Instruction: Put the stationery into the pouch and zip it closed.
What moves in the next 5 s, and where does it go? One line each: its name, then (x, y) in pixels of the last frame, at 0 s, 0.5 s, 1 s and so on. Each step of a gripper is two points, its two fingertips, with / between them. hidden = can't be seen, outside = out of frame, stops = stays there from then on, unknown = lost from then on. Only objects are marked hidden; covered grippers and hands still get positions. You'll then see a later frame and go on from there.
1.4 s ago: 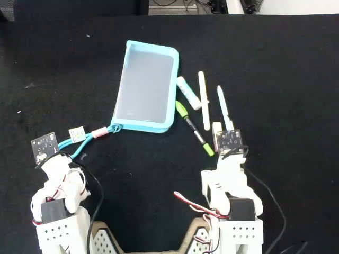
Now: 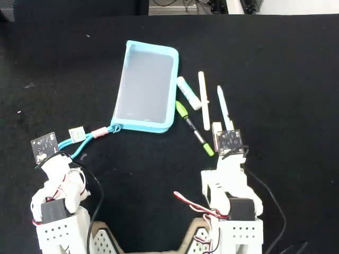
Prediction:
left gripper: (57, 164)/(64, 161) (57, 163)/(63, 160) (56, 162)/(63, 159) (55, 161)/(62, 158) (42, 143)/(48, 141) (28, 126)/(34, 124) (19, 118)/(33, 113) (27, 120)/(47, 115) (43, 125)/(63, 121) (57, 129)/(76, 126) (71, 133)/(90, 131)
right gripper: (219, 160)/(226, 160) (219, 160)/(226, 160) (219, 160)/(226, 160) (219, 160)/(226, 160) (217, 151)/(223, 151) (214, 141)/(221, 141) (225, 126)/(231, 125) (240, 126)/(256, 122) (237, 128)/(259, 122) (222, 121)/(246, 116) (208, 115)/(233, 110)

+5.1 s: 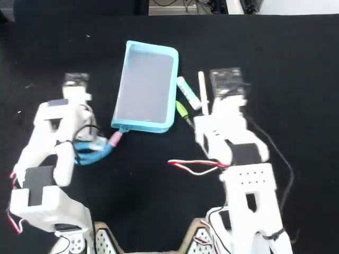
blue translucent zipper pouch: (146, 87) (146, 87) (146, 87) (146, 87) (146, 87) (148, 89) (153, 93) (154, 95) (154, 94) (154, 93) (149, 93)
left gripper: (74, 133)/(92, 132) (69, 131)/(90, 129) (65, 129)/(87, 127) (62, 129)/(86, 125) (61, 131)/(86, 126) (58, 131)/(83, 126) (57, 132)/(82, 126) (57, 133)/(82, 127) (57, 133)/(82, 127) (57, 133)/(82, 127) (68, 132)/(92, 127)
right gripper: (205, 113)/(230, 108) (181, 124)/(204, 117) (156, 134)/(178, 125) (133, 140)/(153, 130) (120, 137)/(135, 130) (134, 136)/(140, 133) (155, 141)/(161, 138) (159, 143)/(164, 140) (158, 143)/(164, 140) (158, 140)/(164, 137) (142, 134)/(148, 131)

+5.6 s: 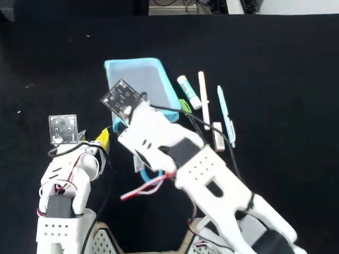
blue translucent zipper pouch: (142, 93) (140, 96) (140, 96) (140, 96) (139, 96) (136, 97) (126, 98) (117, 100) (110, 101) (106, 101) (110, 98)
left gripper: (85, 130)/(107, 128) (95, 135)/(115, 135) (97, 133)/(117, 135) (98, 131)/(117, 135) (99, 129)/(117, 135) (97, 126)/(112, 132) (89, 122)/(99, 125) (81, 117)/(86, 119) (69, 107)/(74, 107) (63, 98)/(67, 97) (75, 91)/(81, 89)
right gripper: (119, 125)/(123, 122) (117, 130)/(121, 128) (117, 130)/(121, 128) (117, 130)/(121, 128) (117, 130)/(121, 128) (120, 129)/(124, 126) (129, 126)/(133, 123) (137, 122)/(142, 120) (140, 109)/(145, 106) (142, 98)/(147, 95) (142, 96)/(147, 93)

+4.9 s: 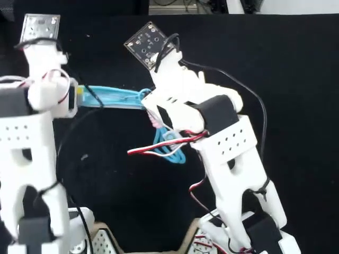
blue translucent zipper pouch: (110, 98) (109, 96) (107, 98) (105, 101) (104, 104) (103, 107) (106, 109) stops
green and white glue stick: hidden hidden hidden hidden hidden (190, 93) (190, 93) hidden hidden (202, 90) (225, 93)
left gripper: (76, 92)/(81, 90) (74, 89)/(79, 86) (72, 91)/(77, 89) (71, 95)/(75, 92) (69, 98)/(73, 96) (68, 102)/(73, 99) (71, 104)/(76, 102) (74, 105)/(78, 103) stops
right gripper: (142, 96)/(147, 93) (142, 97)/(147, 94) (143, 96)/(152, 91) (145, 94)/(158, 88) (147, 92)/(165, 84) (193, 88)/(213, 81) (189, 91)/(208, 85) (185, 93)/(203, 87) (184, 93)/(197, 88) (192, 91)/(202, 87) (219, 92)/(230, 90)

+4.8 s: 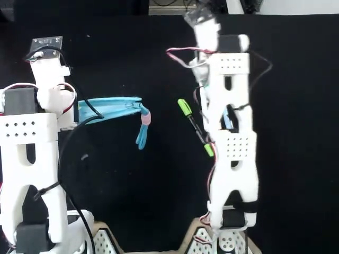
green and white glue stick: (210, 89) (248, 99) (259, 155) hidden hidden hidden (259, 166) hidden (254, 182) (253, 183) hidden
right gripper: (204, 89)/(215, 86) (242, 97)/(253, 96) (253, 153)/(264, 152) (261, 169)/(273, 168) (260, 170)/(272, 167) (255, 166)/(269, 160) (254, 166)/(269, 160) (250, 174)/(266, 168) (248, 177)/(264, 173) (247, 177)/(260, 176) (251, 159)/(263, 157)

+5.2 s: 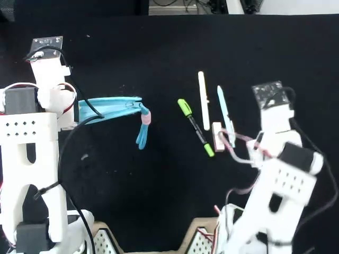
blue translucent zipper pouch: (108, 110) (108, 108) (108, 107) (107, 107) (107, 107) (107, 107) (108, 112) (109, 115) (111, 118) stops
green and white glue stick: hidden (177, 116) (147, 113) (121, 108) (112, 103) (111, 102) (105, 99) (104, 98) (112, 108) (120, 116) (110, 130)
right gripper: (254, 147)/(266, 144) (188, 120)/(204, 110) (132, 106)/(148, 93) (108, 102)/(121, 88) (100, 98)/(112, 84) (98, 96)/(110, 82) (92, 92)/(103, 80) (90, 91)/(102, 79) (101, 106)/(112, 92) (107, 116)/(118, 102) (98, 132)/(107, 117)

